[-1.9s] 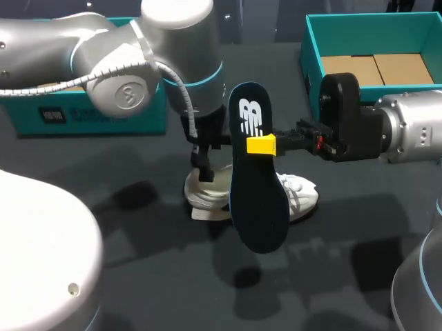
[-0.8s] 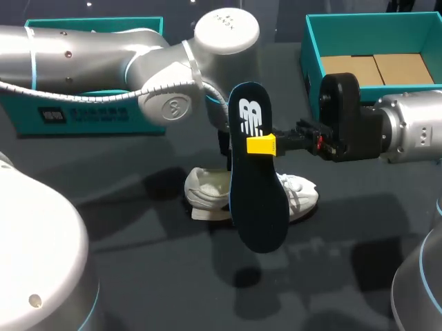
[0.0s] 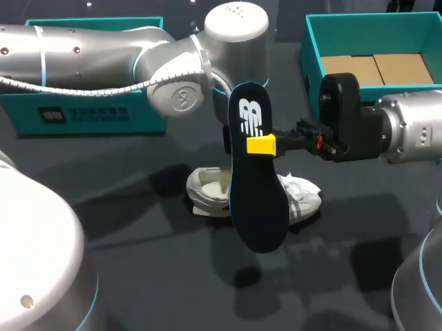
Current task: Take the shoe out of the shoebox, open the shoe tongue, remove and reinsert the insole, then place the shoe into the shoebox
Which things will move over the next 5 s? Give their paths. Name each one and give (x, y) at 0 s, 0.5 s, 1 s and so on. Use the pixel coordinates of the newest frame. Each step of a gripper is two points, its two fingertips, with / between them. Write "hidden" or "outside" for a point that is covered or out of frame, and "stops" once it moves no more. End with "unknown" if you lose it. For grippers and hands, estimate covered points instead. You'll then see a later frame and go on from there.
white sneaker: (253, 197) (249, 197) (245, 190) (233, 184) (230, 188) (234, 197) (238, 205) (240, 208) stops
robot's left gripper: (245, 182)/(245, 183) (244, 177)/(244, 178) (243, 169)/(242, 170) (238, 162)/(237, 162) (237, 176)/(236, 176) (243, 190)/(242, 190) (249, 196)/(248, 196) (257, 201)/(256, 201) (275, 194)/(255, 195) (283, 158)/(246, 169) (272, 150)/(236, 166)

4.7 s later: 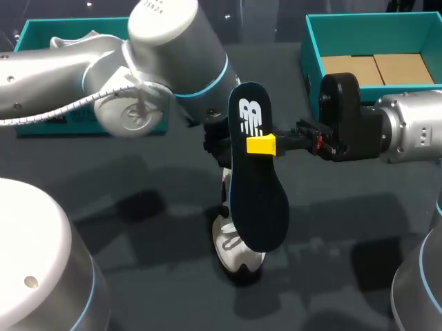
black and blue insole: (256, 171) (257, 170) (257, 170) (258, 169) (273, 149) (284, 133) (278, 132) (271, 127) (263, 121) (252, 118) (244, 118)
robot's left gripper: (275, 156)/(237, 168) (271, 135)/(237, 154) (257, 123)/(230, 147) (250, 100)/(233, 130) (232, 102)/(222, 131) (226, 101)/(218, 133) (228, 95)/(221, 128) (231, 97)/(224, 130) (233, 95)/(226, 129) (236, 98)/(232, 122) (248, 103)/(245, 117)
robot's right gripper: (245, 146)/(245, 145) (245, 146)/(245, 145) (245, 146)/(245, 145) (247, 143)/(247, 142) (277, 115)/(277, 115) (278, 99)/(277, 100) (268, 99)/(267, 100) (264, 87)/(264, 88) (260, 86)/(260, 87) (243, 82)/(243, 83) (235, 85)/(235, 87)

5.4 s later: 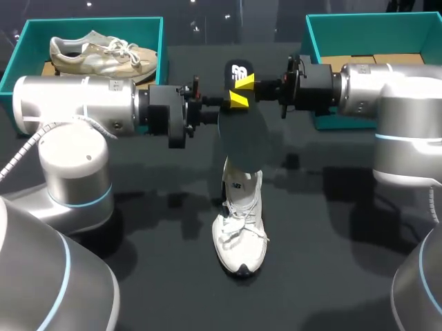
black and blue insole: (242, 119) (244, 117) (226, 123) (211, 125) (205, 121) (208, 118) (205, 105) (200, 89) (199, 82) (203, 90) (212, 108)
robot's left gripper: (247, 105)/(245, 114) (248, 111)/(247, 113) (232, 113)/(231, 115) (214, 118)/(213, 120) (208, 122)/(208, 125) (210, 120)/(209, 123) (208, 118)/(208, 120) (200, 96)/(200, 98) (200, 88)/(200, 88) (207, 90)/(207, 89) (217, 104)/(217, 103)
robot's right gripper: (235, 86)/(235, 88) (237, 86)/(237, 89) (251, 77)/(248, 103) (273, 84)/(266, 113) (276, 85)/(270, 115) stops

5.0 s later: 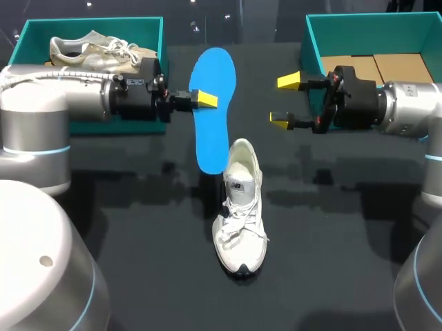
black and blue insole: (212, 108) (219, 115) (225, 121) stops
robot's left gripper: (217, 104)/(217, 103) (222, 110)/(222, 109) (229, 115)/(229, 113) stops
robot's right gripper: (277, 85)/(270, 115) (277, 85)/(270, 115) (276, 86)/(272, 116) (282, 62)/(288, 98) (276, 29)/(298, 68) (253, 19)/(291, 50) (210, 32)/(257, 51) (190, 49)/(241, 55) (185, 48)/(237, 49) (180, 42)/(232, 47) (205, 37)/(255, 50)

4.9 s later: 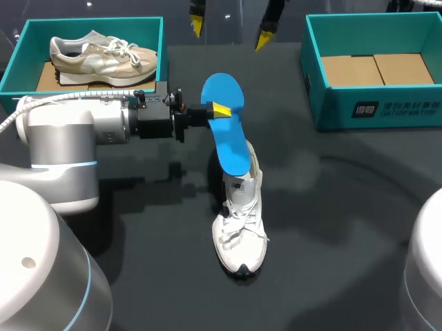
black and blue insole: (227, 122) (227, 122) (227, 122) (227, 122) (227, 122) (225, 116) (221, 100) (220, 83) (218, 68) (214, 71) (212, 85)
robot's left gripper: (230, 115)/(230, 113) (230, 115)/(230, 113) (230, 115)/(230, 113) (230, 115)/(230, 113) (230, 115)/(230, 113) (229, 114)/(230, 112) (224, 103)/(224, 102) (225, 87)/(225, 88) (227, 77)/(227, 79) (219, 82)/(219, 84) (216, 84)/(216, 87)
robot's right gripper: (200, 38)/(251, 50) (228, 54)/(274, 70) (245, 62)/(284, 86) (252, 72)/(281, 102) (257, 85)/(276, 117) (260, 91)/(271, 125) (262, 96)/(269, 129) (267, 95)/(271, 128) stops

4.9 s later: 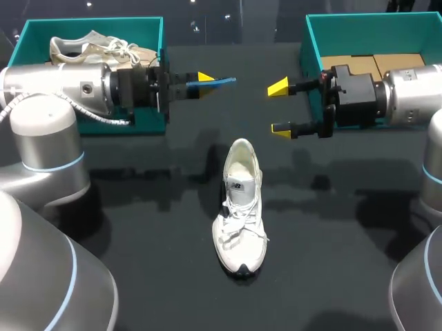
black and blue insole: (211, 82) (215, 94) (223, 100) (233, 98) (236, 97) (238, 97) (238, 99) (240, 97) (251, 101) (251, 104) (252, 108)
robot's left gripper: (217, 84)/(217, 87) (219, 89)/(219, 92) (225, 93)/(224, 95) (237, 90)/(237, 92) (240, 88)/(240, 90) (242, 89)/(242, 91) (241, 90)/(241, 92) (234, 87)/(233, 101) (216, 84)/(210, 121) (213, 94)/(206, 133) (202, 95)/(191, 135)
robot's right gripper: (267, 95)/(271, 127) (267, 94)/(271, 127) (266, 95)/(270, 127) (254, 98)/(259, 125) (242, 98)/(246, 115) (235, 102)/(238, 113) (234, 106)/(235, 110) (236, 106)/(237, 107) (246, 109)/(247, 110) (246, 113)/(246, 115) (248, 119)/(248, 120)

